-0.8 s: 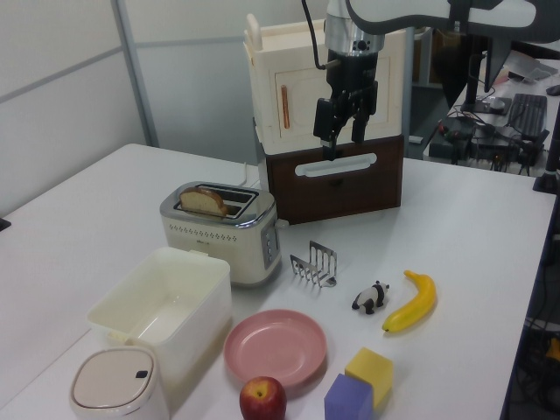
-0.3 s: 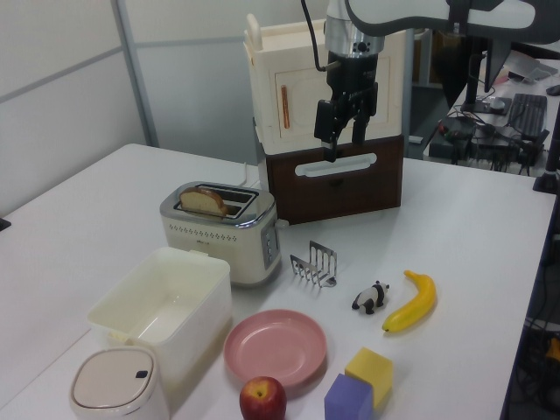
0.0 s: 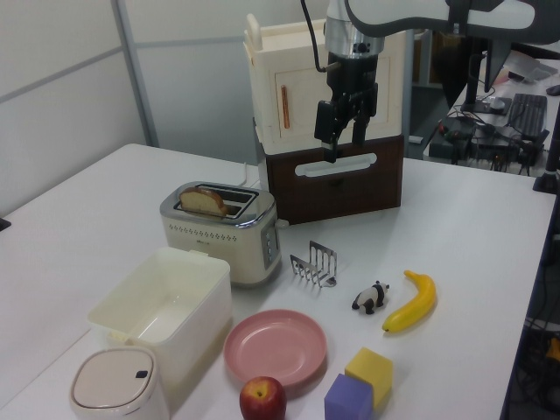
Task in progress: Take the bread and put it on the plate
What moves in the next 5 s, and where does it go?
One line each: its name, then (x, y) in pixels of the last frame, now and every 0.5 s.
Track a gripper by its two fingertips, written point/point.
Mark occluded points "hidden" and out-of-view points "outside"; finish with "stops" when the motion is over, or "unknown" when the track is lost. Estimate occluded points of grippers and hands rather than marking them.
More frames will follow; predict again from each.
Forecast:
slice of bread: (205, 219) (205, 219) (205, 219) (205, 219) (205, 219) (205, 219) (205, 218) (205, 210) (201, 176) (218, 146) (289, 195)
gripper: (356, 144)/(330, 160) (301, 142)/(274, 157) (246, 148)/(221, 165) (222, 172)/(200, 194) (220, 176)/(198, 199) (223, 181)/(201, 203) (217, 192)/(206, 203) (212, 197)/(210, 200) (206, 149)/(204, 151) (226, 125)/(223, 128) (292, 158)/(289, 161)

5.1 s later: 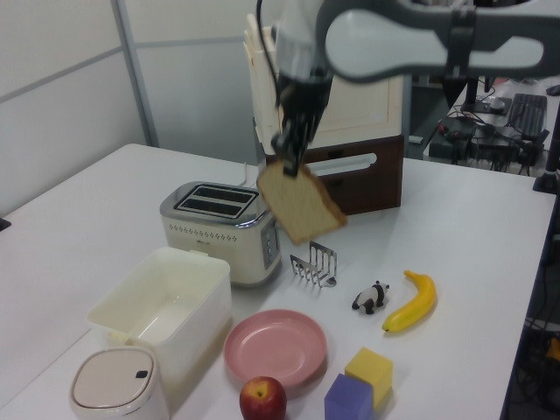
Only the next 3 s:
slice of bread: (299, 202) (297, 259) (287, 275) (283, 286) (277, 330) (272, 354) (271, 354)
gripper: (292, 175)/(290, 178) (287, 230)/(284, 233) (274, 245)/(272, 248) (271, 263)/(270, 267) (275, 253)/(264, 276) (277, 242)/(262, 276) (338, 125)/(311, 144)

